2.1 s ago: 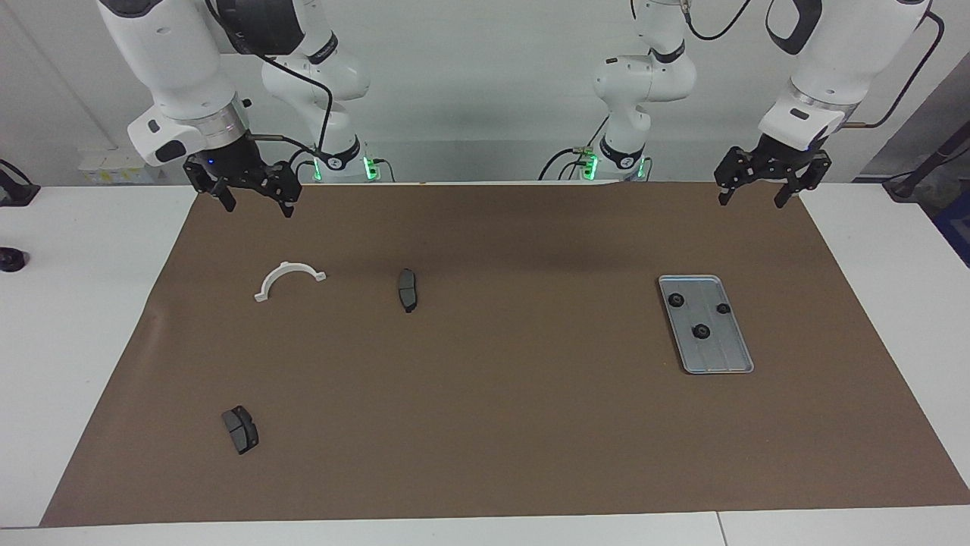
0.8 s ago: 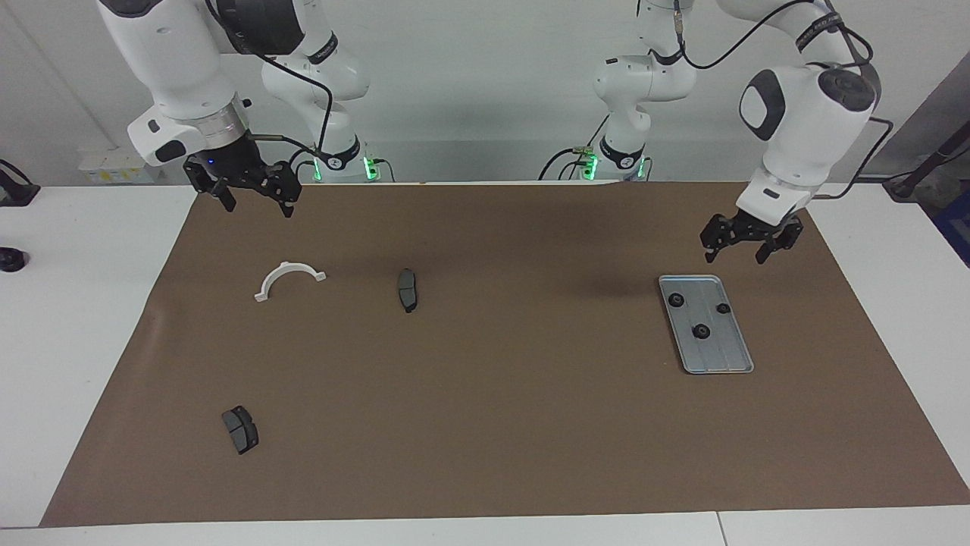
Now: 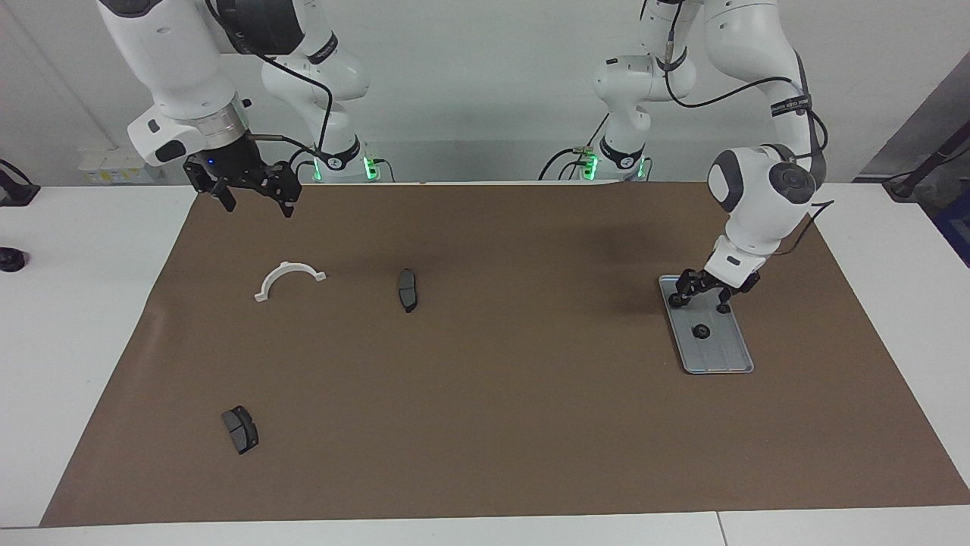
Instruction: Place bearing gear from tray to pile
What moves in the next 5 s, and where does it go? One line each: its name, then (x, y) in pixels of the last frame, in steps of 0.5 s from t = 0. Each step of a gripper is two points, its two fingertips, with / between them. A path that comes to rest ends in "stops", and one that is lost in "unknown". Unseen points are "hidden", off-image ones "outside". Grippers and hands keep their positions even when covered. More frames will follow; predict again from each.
black bearing gear: (676, 300) (676, 300) (676, 300) (676, 300) (676, 300) (675, 301) (663, 305) (559, 302) (518, 302) stops
robot's left gripper: (685, 304)/(720, 302) (681, 306)/(709, 303) (672, 305)/(697, 301) (670, 302)/(689, 299) (669, 300)/(684, 297) (670, 299)/(683, 297) (655, 306)/(669, 304) (548, 300)/(563, 299) (509, 301)/(525, 302) (532, 313)/(573, 312) (652, 330)/(694, 329)
robot's right gripper: (234, 207)/(287, 213) (234, 207)/(287, 213) (233, 207)/(286, 213) (233, 207)/(286, 213) (232, 207)/(285, 213) (232, 207)/(285, 213) (233, 207)/(286, 213) (233, 207)/(286, 213) (233, 209)/(287, 214) (266, 223)/(321, 224) (352, 263)/(404, 261)

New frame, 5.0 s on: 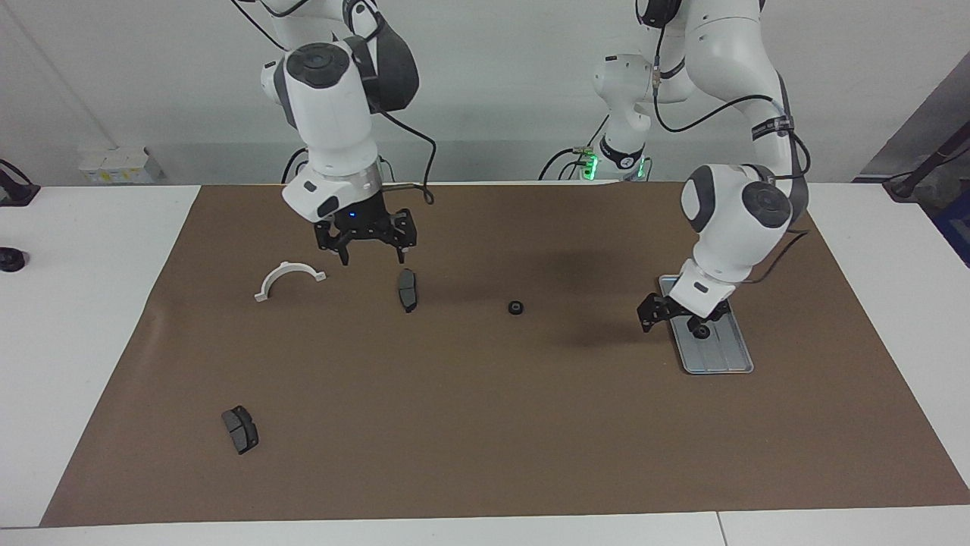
black bearing gear: (515, 308) (515, 308) (515, 308) (515, 308) (515, 308) (514, 308) (480, 316) (385, 327) (307, 340) (271, 344) (271, 349)
black bearing gear: (700, 331) (700, 331) (700, 331) (700, 331) (700, 330) (700, 329) (672, 331) (590, 323) (536, 312) (520, 309) (520, 309)
robot's left gripper: (647, 330)/(688, 329) (685, 333)/(724, 331) (690, 337)/(729, 334) (689, 336)/(717, 334) (697, 335)/(714, 333) (697, 333)/(711, 331) (678, 335)/(693, 333) (584, 328)/(599, 325) (527, 316)/(542, 314) (509, 312)/(541, 310) (591, 327)/(631, 324)
robot's right gripper: (347, 261)/(398, 260) (433, 283)/(479, 281) (479, 294)/(521, 294) (498, 305)/(538, 305) (501, 307)/(531, 307) (504, 308)/(524, 309) (486, 315)/(501, 316) (375, 328)/(391, 329) (300, 341)/(316, 341) (264, 344)/(279, 344) (248, 340)/(287, 341)

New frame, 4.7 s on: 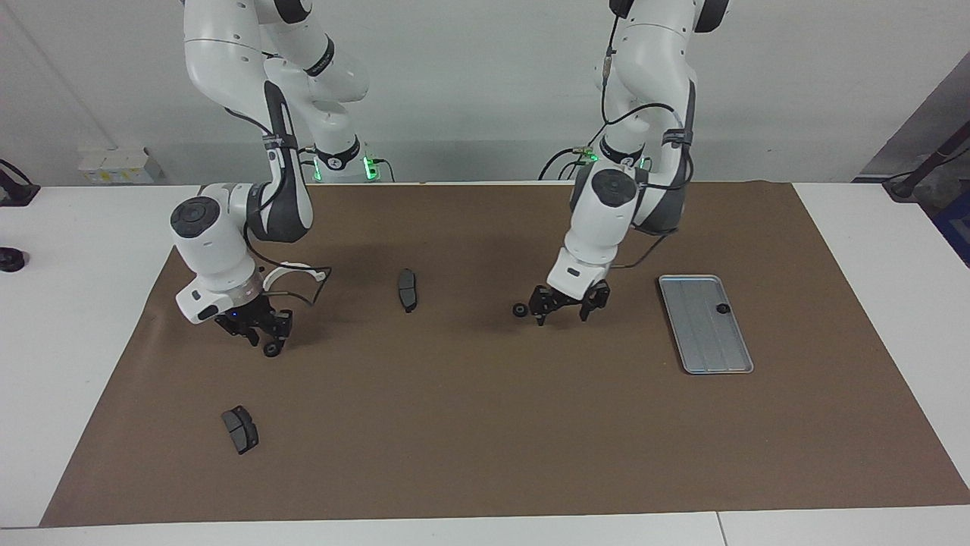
robot's left gripper: (538, 324)/(578, 319) (627, 328)/(668, 326) (692, 320)/(731, 322) (700, 312)/(734, 312) (702, 308)/(732, 307) (701, 306)/(728, 306) (703, 307)/(727, 306) (695, 311)/(718, 308) (694, 313)/(718, 311) (706, 313)/(729, 309) (702, 311)/(722, 308)
robot's right gripper: (258, 343)/(280, 344) (265, 333)/(310, 332) (366, 311)/(412, 307) (449, 298)/(492, 294) (489, 307)/(530, 304) (506, 310)/(539, 306) (513, 311)/(532, 309) (512, 313)/(532, 311) (509, 320)/(530, 317) stops

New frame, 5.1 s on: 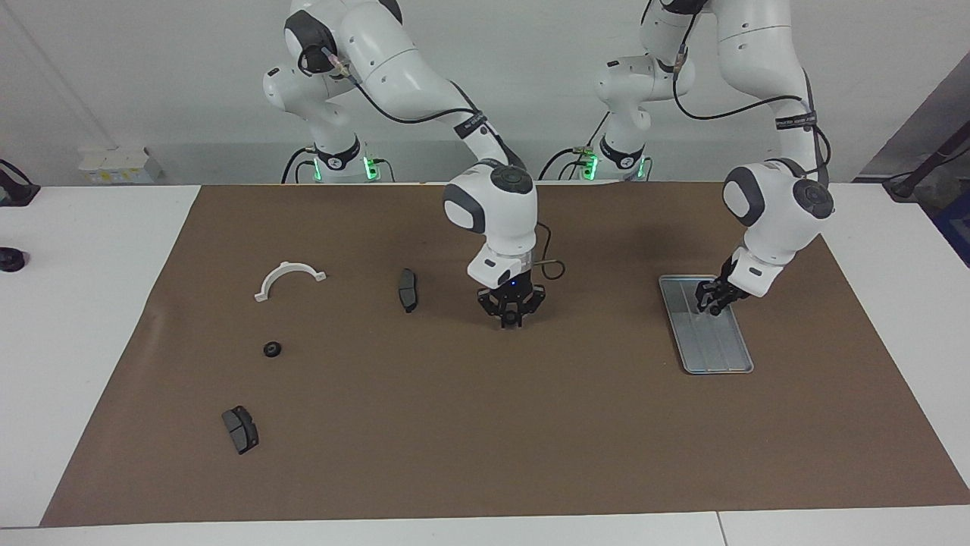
black bearing gear: (511, 318) (420, 339) (349, 326) (343, 318) stops
small black bearing gear: (715, 309) (714, 311) (714, 311) (705, 313) (656, 317) (555, 305) (513, 302) stops
robot's left gripper: (702, 311)/(721, 308) (709, 310)/(722, 308) (710, 310)/(719, 309) (710, 312)/(719, 311) (655, 320)/(664, 319) (544, 303)/(554, 302) (505, 302)/(525, 302) (578, 318)/(619, 311) (697, 271)/(742, 268) (712, 236)/(760, 232) (707, 239)/(755, 234)
robot's right gripper: (505, 326)/(519, 325) (407, 347)/(423, 348) (342, 333)/(357, 333) (330, 323)/(350, 322) (303, 306)/(348, 306) (272, 275)/(323, 278) (269, 258)/(321, 260) (300, 254)/(351, 254) (404, 266)/(452, 266) (465, 297)/(509, 298) (493, 308)/(535, 307)

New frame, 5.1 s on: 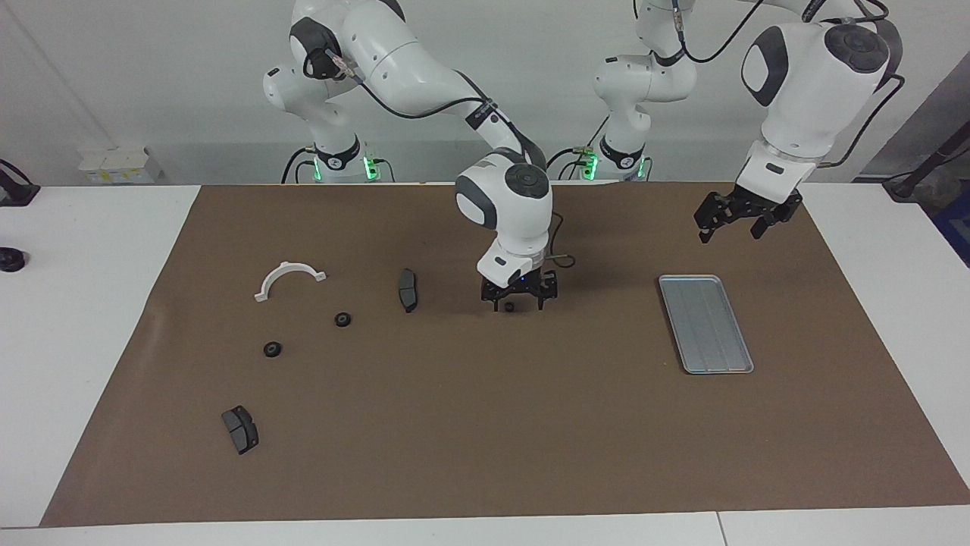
small black bearing gear: (509, 306) (509, 306) (509, 306) (504, 310) (468, 328) (384, 363) (325, 388) (314, 394) stops
robot's left gripper: (707, 239)/(754, 235) (713, 234)/(761, 230) (727, 207)/(778, 202) (725, 223)/(777, 218) stops
robot's right gripper: (497, 309)/(538, 308) (494, 311)/(529, 311) (499, 312)/(522, 312) (506, 313)/(516, 313) (462, 335)/(473, 336) (355, 375)/(367, 376) (311, 392)/(321, 394) (291, 389)/(323, 395) (256, 322)/(305, 330) (231, 231)/(287, 235) (226, 215)/(281, 216)

